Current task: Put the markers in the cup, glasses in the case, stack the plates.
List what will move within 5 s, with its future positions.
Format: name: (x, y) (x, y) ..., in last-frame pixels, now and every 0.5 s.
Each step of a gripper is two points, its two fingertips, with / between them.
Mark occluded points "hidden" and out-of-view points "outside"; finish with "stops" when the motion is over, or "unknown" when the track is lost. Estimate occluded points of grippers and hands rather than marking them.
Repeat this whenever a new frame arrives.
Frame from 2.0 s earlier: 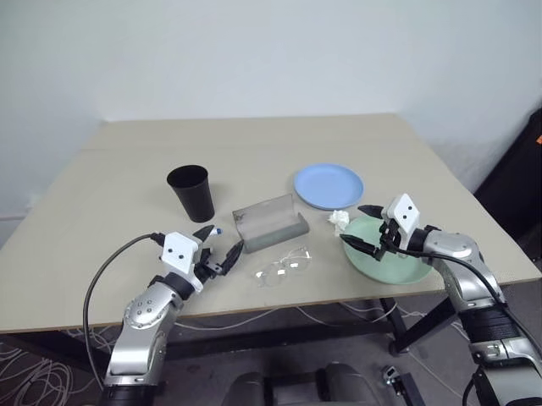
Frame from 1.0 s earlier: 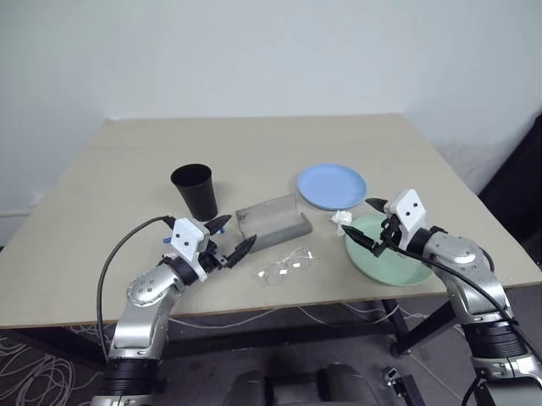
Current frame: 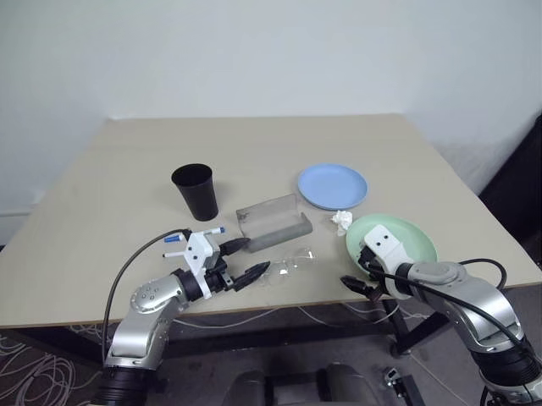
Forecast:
green plate: (390, 250) (390, 250) (415, 234) (386, 188) (330, 184) stops
crumpled white tissue: (341, 222) (341, 222) (341, 222) (341, 222) (341, 222) (341, 222) (341, 222) (336, 213) (331, 199) (325, 190) (320, 181)
left gripper: (251, 239)/(271, 262) (252, 239)/(273, 261) (254, 238)/(274, 260) (255, 236)/(276, 258) (252, 235)/(274, 256) (252, 229)/(274, 251) (255, 227)/(277, 249) (255, 227)/(277, 249) (254, 227)/(275, 249) (255, 222)/(272, 246) (256, 217)/(270, 244)
right gripper: (357, 256)/(340, 278) (361, 260)/(357, 269) (389, 244)/(385, 252) (376, 201)/(372, 207) (329, 185)/(323, 192) (346, 184)/(331, 202) (356, 211)/(334, 225) (342, 210)/(328, 220) (340, 203)/(332, 210) (339, 209)/(329, 221) (337, 214)/(326, 232)

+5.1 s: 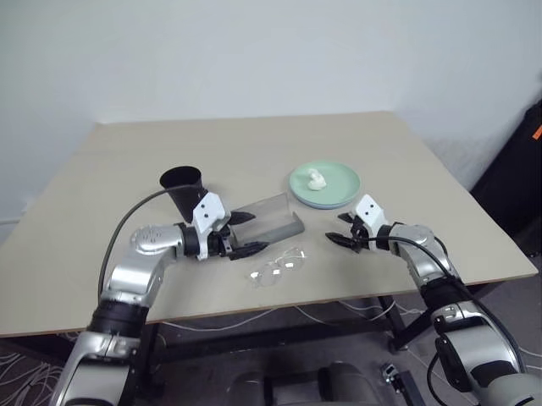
clear eyeglasses: (283, 266) (283, 266) (283, 266) (283, 266) (286, 262) (286, 246) (279, 234) (273, 223) (272, 228) (272, 232) (271, 233)
left gripper: (256, 217)/(269, 244) (268, 239)/(271, 265) (282, 249)/(285, 271) (283, 258)/(286, 269) (286, 256)/(288, 261) (286, 240)/(288, 245) (280, 231)/(282, 236) (274, 222)/(276, 227) (273, 222)/(276, 229) (270, 215)/(274, 224) (260, 192)/(263, 195)
right gripper: (337, 216)/(325, 234) (329, 224)/(317, 245) (329, 228)/(317, 249) (329, 227)/(317, 248) (330, 225)/(318, 246) (335, 216)/(322, 236) (340, 214)/(325, 233) (344, 212)/(329, 230) (342, 213)/(326, 231) stops

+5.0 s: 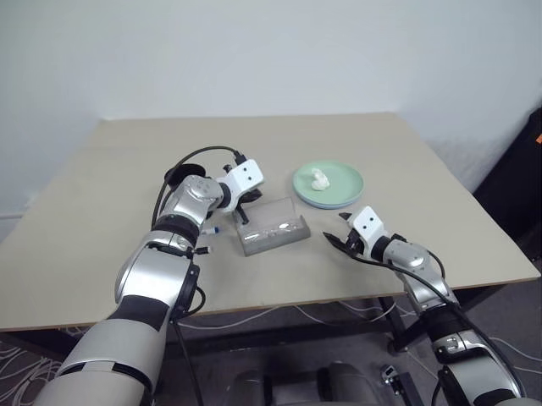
gray glasses case: (271, 227) (271, 227) (274, 232) (279, 237) (283, 243) stops
white marker with black cap: (185, 253) (185, 253) (185, 253) (185, 253) (185, 253) (185, 253) (184, 251) (183, 248) (184, 242) stops
left gripper: (260, 192)/(263, 195) (256, 198)/(257, 202) (263, 211)/(264, 215) (271, 225)/(273, 229) (279, 239)/(281, 244) (259, 224)/(261, 228) (226, 229)/(228, 239) (201, 243)/(201, 260) (192, 250)/(193, 264) (192, 241)/(193, 256) (191, 233)/(194, 248)
right gripper: (339, 214)/(323, 233) (336, 212)/(321, 230) (335, 212)/(320, 230) (333, 211)/(318, 230) (331, 211)/(316, 229) (325, 215)/(312, 235) (316, 224)/(305, 246) stops

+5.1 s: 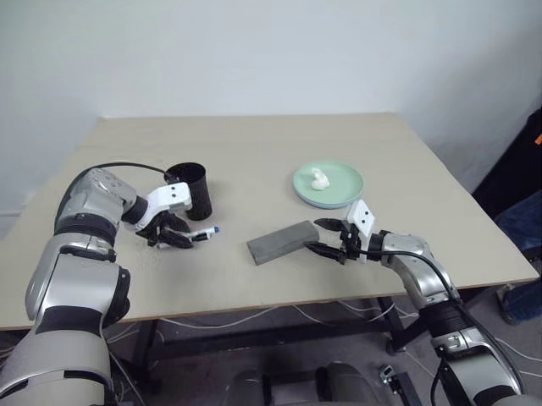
white marker with black cap: (185, 241) (185, 241) (184, 247) (185, 255) (199, 250) (211, 170) (192, 152) (192, 185) (194, 194) stops
white marker with blue cap: (191, 236) (189, 231) (187, 225) stops
left gripper: (191, 231)/(194, 246) (194, 233)/(199, 255) (195, 240)/(198, 264) (197, 247)/(200, 262) (211, 241)/(214, 248) (214, 153)/(219, 159) (189, 135)/(197, 138) (176, 133)/(204, 144) (180, 131)/(205, 149) (173, 167)/(187, 192) (161, 205)/(169, 234)

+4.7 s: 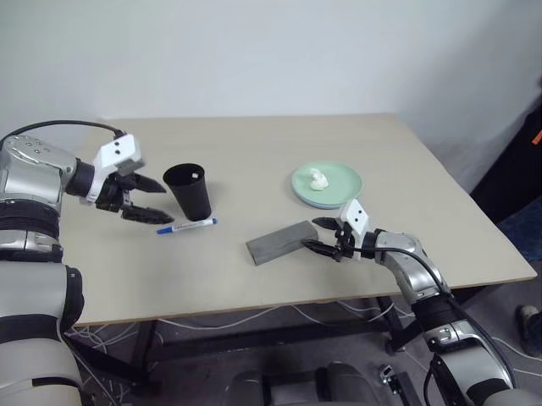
white marker with blue cap: (187, 226) (187, 226) (187, 226) (187, 226) (189, 229) (190, 234) (192, 239) (192, 246) (211, 243) (222, 144) (194, 145)
left gripper: (167, 191)/(174, 220) (157, 214)/(166, 243) (171, 212)/(184, 239) (178, 222)/(193, 245) (182, 227)/(195, 247) (184, 231)/(195, 250) (186, 236)/(194, 252) (189, 242)/(193, 252) (209, 239)/(213, 245) (220, 145)/(224, 151) (191, 146)/(198, 149)
right gripper: (312, 221)/(301, 241) (313, 222)/(302, 242) (315, 225)/(304, 246) (320, 229)/(309, 249) (324, 230)/(312, 251) (323, 229)/(311, 250) (322, 229)/(310, 249) (321, 228)/(309, 248) stops

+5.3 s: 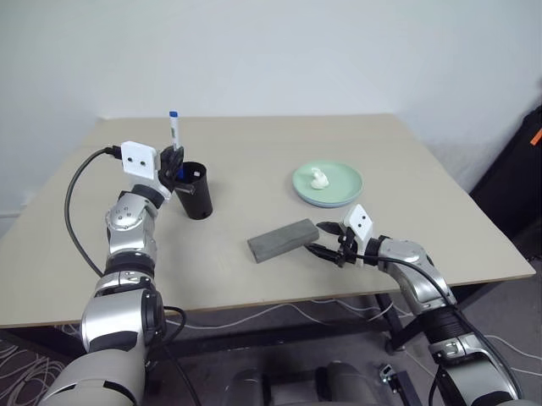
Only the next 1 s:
left gripper: (174, 146)/(183, 148) (173, 147)/(198, 154) (174, 146)/(207, 156)

